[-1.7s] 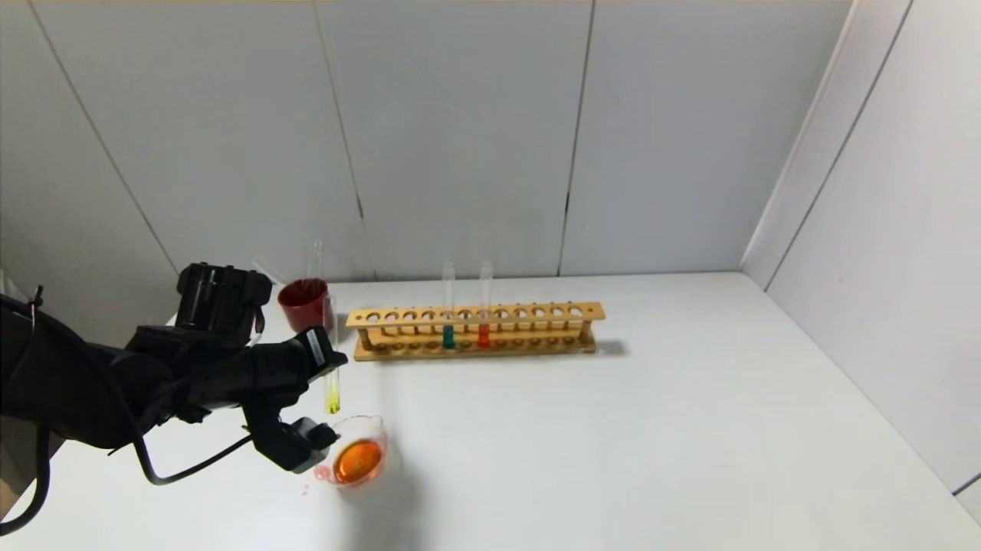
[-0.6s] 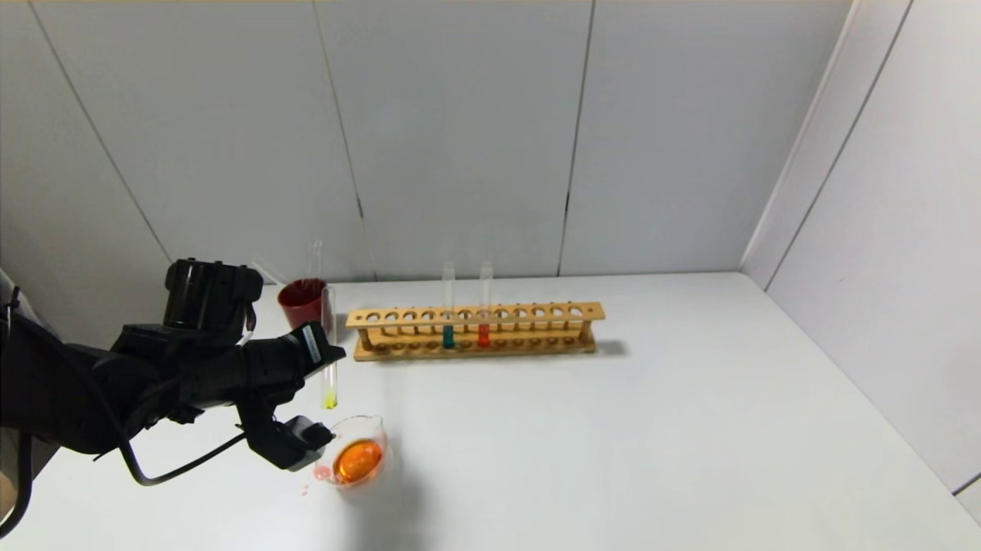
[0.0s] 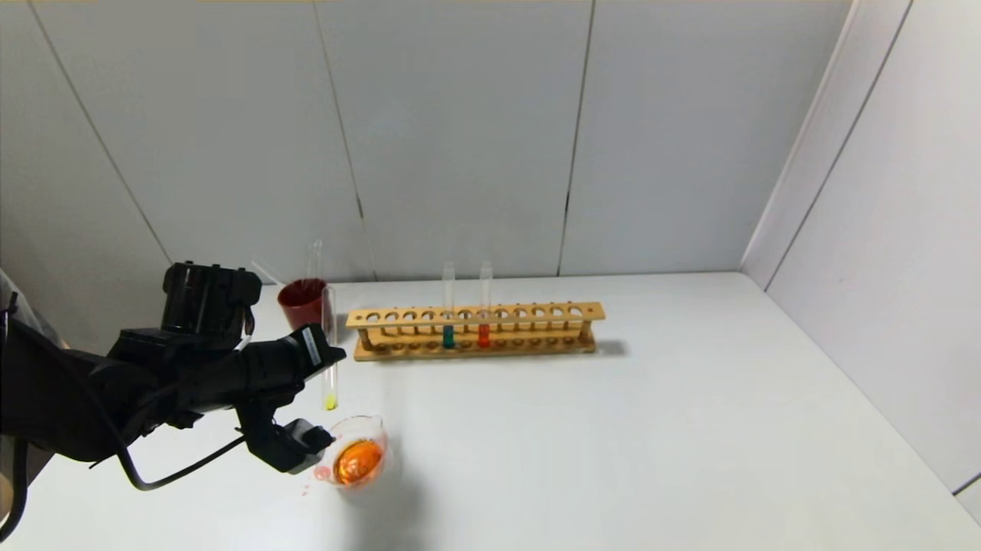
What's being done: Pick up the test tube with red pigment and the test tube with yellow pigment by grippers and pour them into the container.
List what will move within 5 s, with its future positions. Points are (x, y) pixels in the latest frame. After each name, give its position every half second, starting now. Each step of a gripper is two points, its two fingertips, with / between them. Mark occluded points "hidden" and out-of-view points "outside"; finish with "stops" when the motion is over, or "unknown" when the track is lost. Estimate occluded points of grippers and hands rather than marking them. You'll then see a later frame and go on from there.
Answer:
test tube with yellow pigment: (330, 349) (330, 348) (331, 348) (331, 347) (333, 340) (334, 333) (336, 326) (334, 319) stops
robot's left gripper: (339, 352)/(331, 357) (342, 351)/(334, 356) (341, 353)/(333, 357) (342, 350)/(334, 355) (345, 347)/(336, 351) (345, 338)/(337, 342) (345, 332)/(337, 336) (343, 327)/(335, 331) (341, 318)/(333, 322) stops

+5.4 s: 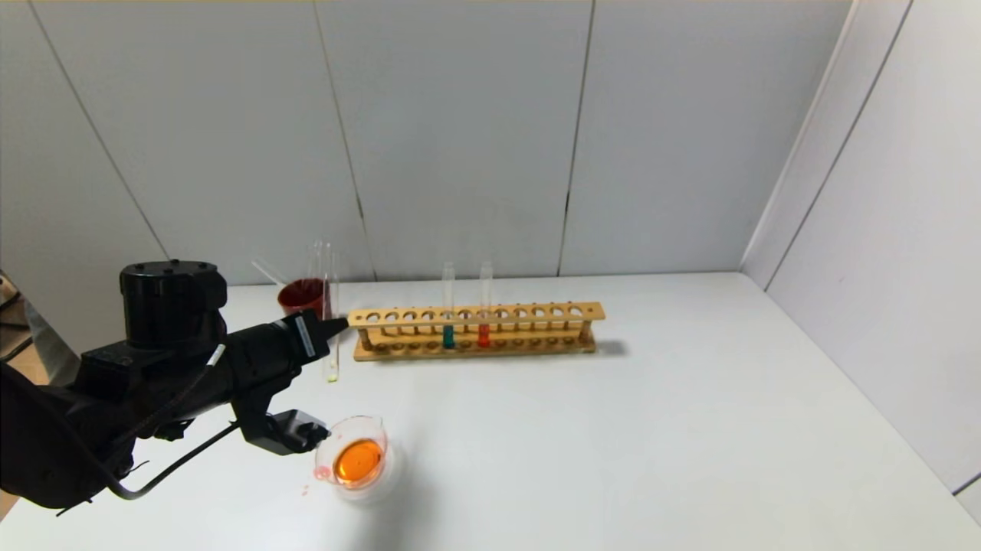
test tube with yellow pigment: (331, 312) (313, 283) hidden (297, 216) (279, 212) (264, 219) (265, 239) (277, 259) (288, 271) (300, 279) (310, 283)
robot's left gripper: (341, 320)/(333, 324) (326, 285)/(320, 293) (314, 267)/(312, 278) (301, 226)/(305, 237) (281, 200)/(291, 205) (252, 196)/(263, 198) (261, 222)/(271, 223) (269, 241)/(278, 242) (281, 254)/(290, 254) (266, 251)/(304, 253) (221, 206)/(287, 210)

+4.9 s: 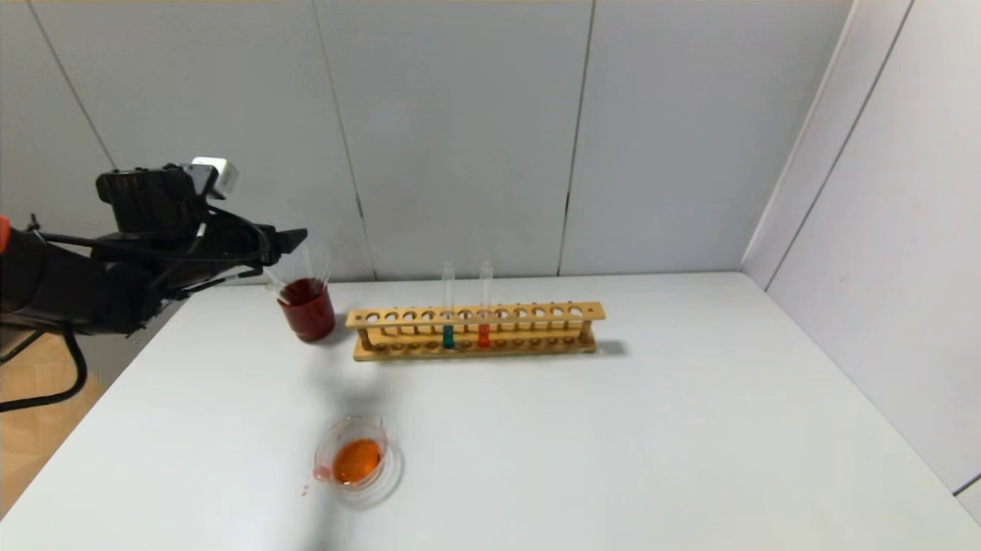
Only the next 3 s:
robot's left gripper: (238, 221)/(299, 225) (129, 165)/(217, 170) outside/(33, 197) outside outside outside outside

